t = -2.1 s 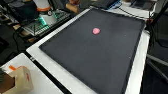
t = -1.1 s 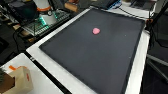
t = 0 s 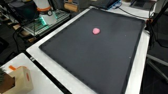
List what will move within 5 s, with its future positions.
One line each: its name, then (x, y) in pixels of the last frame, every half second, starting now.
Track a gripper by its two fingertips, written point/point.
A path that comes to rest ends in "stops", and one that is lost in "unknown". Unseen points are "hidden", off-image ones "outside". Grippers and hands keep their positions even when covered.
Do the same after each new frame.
wooden hand roller: (71, 5) (71, 5) (71, 5) (72, 6) (82, 10) (89, 17) (91, 22) (92, 26) (91, 28) stops
gripper: outside outside outside outside (78, 0)/outside (84, 10)/(88, 6) (86, 16)/(91, 12) (86, 21)/(90, 17) (85, 24)/(89, 20) (86, 25)/(90, 20) (88, 25)/(91, 20)

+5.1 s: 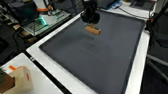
wooden hand roller: (92, 28) (96, 22) (99, 17) (99, 16) (98, 17) (97, 18) (97, 19) (96, 20) (94, 20) (94, 20) (95, 19)
gripper: (89, 24)/(92, 19) (95, 15)/(98, 12) (99, 8)/(100, 6) (99, 6)/(100, 6) (98, 6)/(99, 7) (97, 7)/(98, 8) (97, 9)/(98, 10) (96, 11)/(96, 11) (95, 11)/(94, 11) (94, 10)/(95, 10) (96, 9)/(97, 8)

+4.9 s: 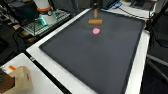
wooden hand roller: (95, 19) (96, 18) (97, 15) (98, 13) (97, 14) (94, 21) (94, 26) (94, 29) stops
gripper: (96, 9)/(97, 8) (96, 7)/(98, 6) (96, 3)/(99, 1) outside (96, 3)/(100, 1) (93, 14)/(95, 11) (93, 19)/(95, 16) (94, 23)/(96, 19) stops

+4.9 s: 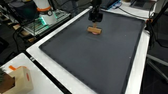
pink dough: (96, 32) (96, 31) (96, 31) (96, 30) (97, 29) (97, 28) (98, 27) (98, 26) (99, 24) stops
wooden hand roller: (94, 29) (95, 28) (95, 28) (96, 27) (96, 26) (97, 25) (97, 24) (98, 23) stops
gripper: (94, 23)/(96, 19) (94, 22)/(96, 19) (95, 22)/(96, 19) (95, 21)/(97, 18) (96, 21)/(97, 17) (96, 20)/(98, 16) (97, 19)/(98, 16) (97, 19)/(99, 15) (97, 18)/(99, 14) stops

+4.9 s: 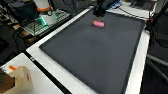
pink dough: (99, 24) (99, 25) (99, 26) (98, 28) (97, 30) (98, 30) (98, 29) (97, 29) (94, 29) (93, 28) (94, 28)
wooden hand roller: (98, 22) (98, 23) (98, 23) (97, 26) (96, 28) (97, 27) (97, 26) (95, 26) (91, 26) (92, 25) (93, 24)
gripper: (98, 17)/(99, 14) (98, 17)/(100, 14) (98, 18)/(100, 15) (96, 21)/(98, 18) (93, 23)/(96, 21) (96, 21)/(98, 18) (96, 20)/(98, 17) (94, 20)/(96, 17) (90, 20)/(92, 17) (90, 20)/(92, 17) (93, 19)/(95, 16)

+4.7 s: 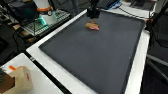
pink dough: (94, 27) (95, 28) (96, 28) (96, 28) (96, 28) stops
wooden hand roller: (92, 24) (94, 24) (96, 24) (98, 24) (99, 24) (101, 24) (107, 24) (108, 22) (104, 19) (99, 19) (93, 22)
gripper: (92, 19)/(93, 16) (95, 19)/(96, 15) (97, 18)/(98, 15) (99, 18)/(100, 15) (100, 18)/(101, 15) (102, 18)/(103, 15) (107, 18)/(108, 15) (112, 17)/(113, 14) (106, 12)/(107, 8) (98, 11)/(100, 6) (91, 18)/(93, 12)

